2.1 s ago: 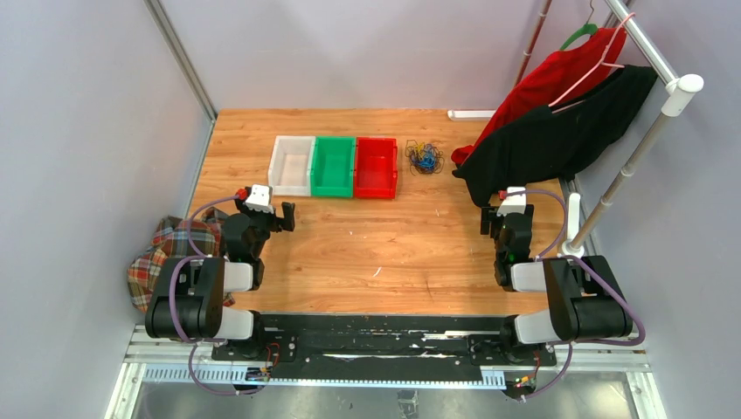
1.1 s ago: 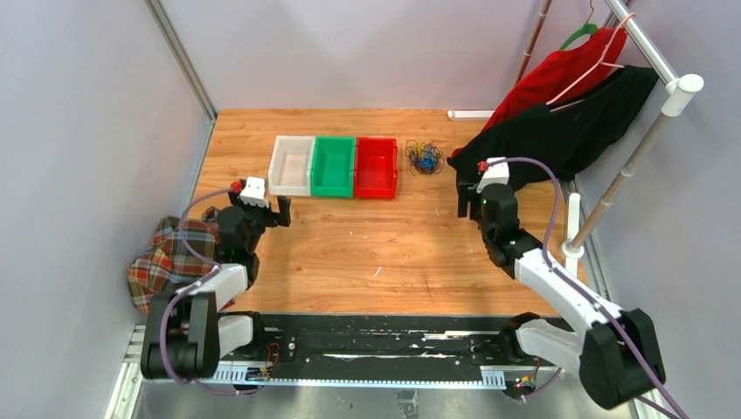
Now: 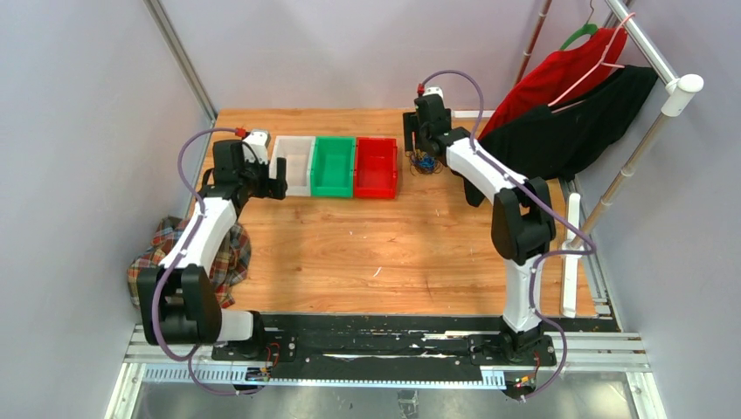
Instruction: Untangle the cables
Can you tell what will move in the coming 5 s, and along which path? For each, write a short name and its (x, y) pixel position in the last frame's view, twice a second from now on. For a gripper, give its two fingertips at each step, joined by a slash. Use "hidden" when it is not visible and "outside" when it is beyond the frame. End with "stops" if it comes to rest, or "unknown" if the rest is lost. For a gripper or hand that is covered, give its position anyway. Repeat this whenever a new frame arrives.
tangled bundle of blue, yellow and dark cables: (424, 157) (424, 159) (425, 177) (417, 213) (387, 247) (370, 255) stops
yellow cable: (420, 154) hidden (424, 178) (415, 208) (384, 240) (366, 247) stops
white bin: (292, 166) (292, 166) (292, 166) (299, 171) (314, 179) stops
green bin: (333, 167) (333, 167) (333, 167) (341, 169) (355, 174) stops
red bin: (375, 168) (375, 168) (375, 168) (384, 168) (397, 168) stops
robot's left gripper: (255, 181)/(286, 185) (254, 165)/(283, 167) (270, 171)/(283, 170) (280, 190)/(289, 189) (296, 198)/(305, 198) (286, 193)/(311, 198) (322, 206)/(341, 226) (350, 233)/(366, 250) (357, 238)/(363, 244) stops
robot's right gripper: (411, 142)/(436, 140) (418, 159)/(432, 158) (426, 178)/(428, 178) (423, 221)/(425, 221) (389, 250)/(392, 249) (370, 259)/(379, 256) (375, 242)/(383, 239) (389, 253)/(395, 251) (388, 250)/(391, 249) (383, 253)/(393, 249) (381, 253)/(389, 250)

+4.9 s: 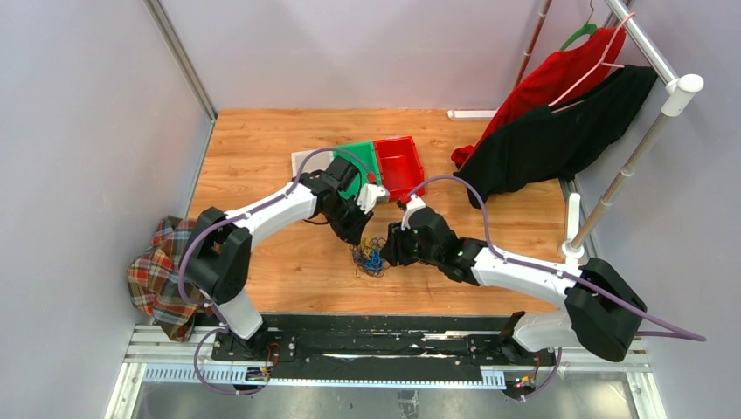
tangled bundle of blue, yellow and dark cables: (370, 257) (361, 255) (360, 258) (360, 256) (366, 256) (385, 244) (370, 250) (366, 259) (361, 258) (361, 250) (363, 260)
yellow cable: (366, 249) (362, 247) (361, 251) (362, 250) (372, 253) (386, 242) (370, 246) (367, 252) (363, 252) (365, 243) (365, 251)
robot's left gripper: (358, 241)/(359, 243) (356, 240)/(356, 240) (356, 241)/(356, 241) (359, 236)/(359, 236) (350, 234)/(350, 234) (320, 240)/(331, 262) (347, 217)/(357, 247) (360, 235)/(361, 247) (358, 237)/(358, 237) (361, 239)/(361, 239) (367, 235)/(367, 235)
robot's right gripper: (381, 253)/(389, 250) (373, 247)/(386, 241) (360, 235)/(374, 227) (355, 232)/(366, 226) (380, 243)/(381, 243) (386, 228)/(386, 228) (368, 230)/(368, 230) (361, 237)/(361, 237) (360, 236)/(361, 235) (361, 225)/(372, 219) (356, 226)/(368, 220)

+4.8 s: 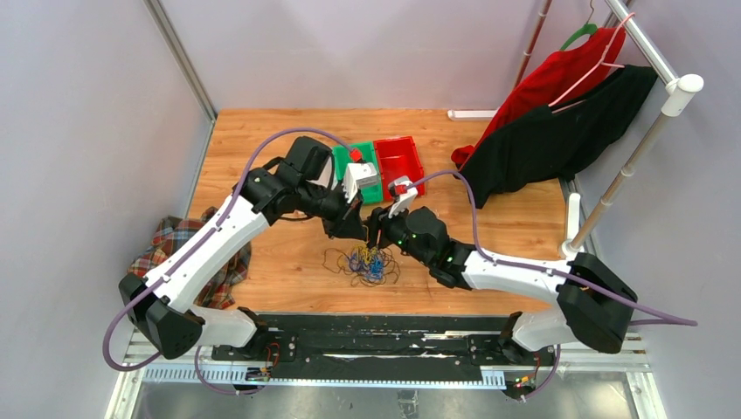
tangled bundle of blue, yellow and dark cables: (366, 265) (356, 250) (350, 238) (361, 260) (359, 261) (365, 264) (368, 262) (374, 262) stops
yellow cable: (367, 255) (361, 242) (356, 233) (363, 252) (365, 254) (372, 257) (375, 255) (383, 256) stops
robot's left gripper: (366, 236)/(366, 236) (361, 228)/(361, 228) (353, 226)/(353, 226) (354, 234)/(354, 234) (347, 219)/(347, 219) (318, 170)/(319, 170) (280, 106)/(280, 106) (232, 94)/(233, 94) (288, 220)/(296, 231) (318, 232)/(325, 267) (347, 227)/(343, 257)
robot's right gripper: (354, 224)/(366, 218) (377, 232)/(393, 226) (363, 243)/(381, 231) (349, 235)/(360, 228) (371, 259)/(375, 257) (379, 262)/(379, 262) (386, 258)/(386, 258) (399, 256)/(400, 256) (405, 252)/(406, 251) (396, 242)/(398, 241) (403, 234)/(404, 234)

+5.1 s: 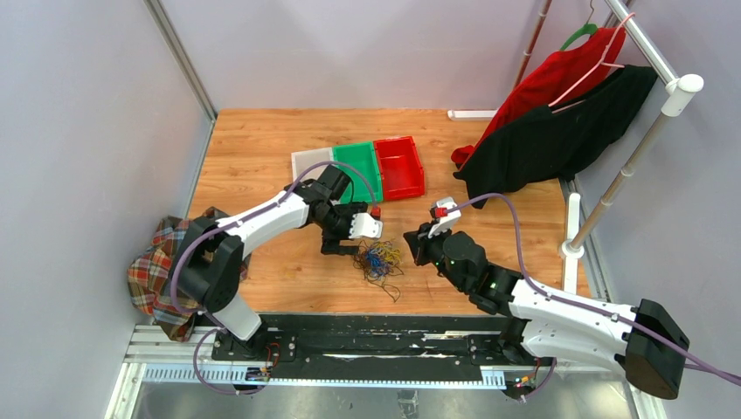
yellow cable: (387, 256) (387, 256) (387, 256) (385, 257) (383, 258) (382, 258) (383, 257) (379, 253) (352, 243) (350, 231) (335, 195)
robot's left gripper: (351, 226)/(345, 255) (355, 240)/(354, 242) (343, 230)/(343, 230) (341, 220)/(341, 229) (348, 228)/(346, 252) (359, 223)/(354, 245) (354, 235)/(354, 235) (348, 204)/(348, 204) (334, 200)/(334, 200) (330, 197)/(330, 197) (311, 175)/(311, 175)
robot's right gripper: (405, 233)/(406, 233) (407, 234)/(407, 234) (401, 232)/(402, 231) (375, 229)/(388, 221) (377, 251)/(387, 247) (387, 262)/(393, 259) (390, 239)/(404, 233) (390, 236)/(405, 230) (350, 219)/(368, 203) (336, 214)/(345, 205) (355, 238)/(360, 234)

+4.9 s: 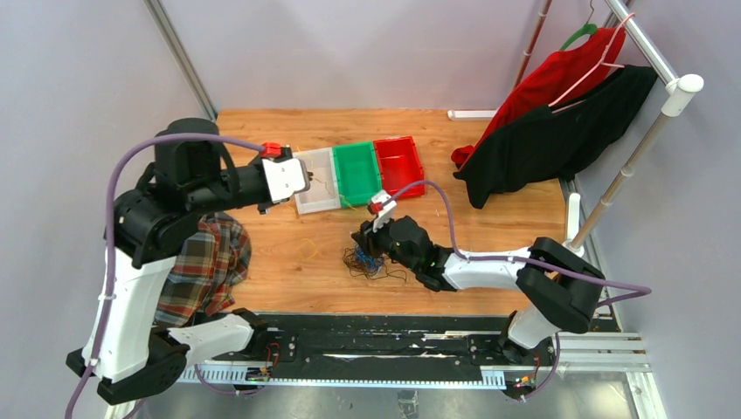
yellow cable: (335, 198) (335, 169) (339, 184) (342, 227) (345, 242) (321, 213) (310, 208) (311, 201) (320, 212) (327, 201) (330, 175)
robot's left gripper: (314, 177)/(314, 177) (293, 160)/(293, 160) (298, 174)/(298, 174) (304, 210)/(304, 210) (303, 223)/(303, 223) (308, 229)/(308, 229) (310, 222)/(310, 222) (304, 199)/(304, 199) (314, 208)/(316, 212) (332, 221)/(334, 226) (309, 196)/(330, 233)
robot's right gripper: (352, 234)/(358, 230) (372, 254)/(375, 252) (358, 231)/(377, 217) (357, 225)/(373, 198) (315, 239)/(324, 214) (300, 234)/(309, 211) (290, 224)/(301, 203) (308, 211)/(308, 210) (321, 205)/(322, 204) (321, 200)/(322, 200) (325, 173)/(326, 173)

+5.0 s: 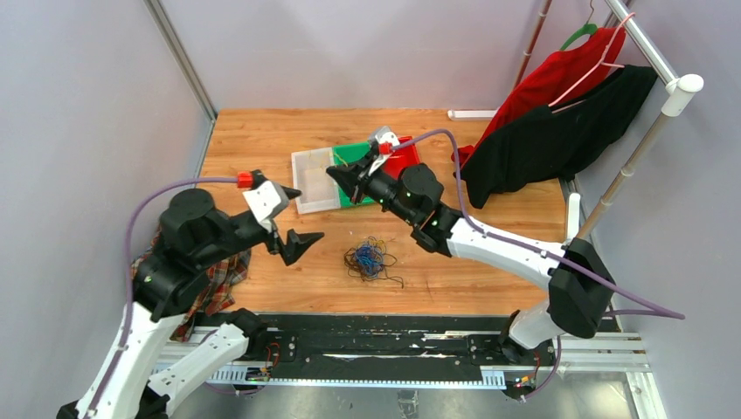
yellow cable: (330, 172) hidden hidden hidden (309, 177) (330, 184) (347, 188) (355, 193) hidden hidden hidden
robot's left gripper: (303, 192)/(325, 230) (240, 180)/(280, 197) (246, 171)/(278, 173) (279, 172)/(290, 174) (295, 170)/(300, 171) (318, 186)/(318, 186) (302, 180)/(309, 183) (261, 182)/(282, 185) (253, 187)/(269, 187) stops
robot's right gripper: (327, 170)/(327, 169) (326, 170)/(326, 169) (319, 179)/(320, 179) (322, 186)/(323, 186) (320, 189)/(320, 188) (320, 169)/(320, 169) (324, 163)/(325, 163) (329, 173)/(329, 172) (315, 175)/(316, 174) (298, 166)/(298, 166) (315, 185)/(315, 185)

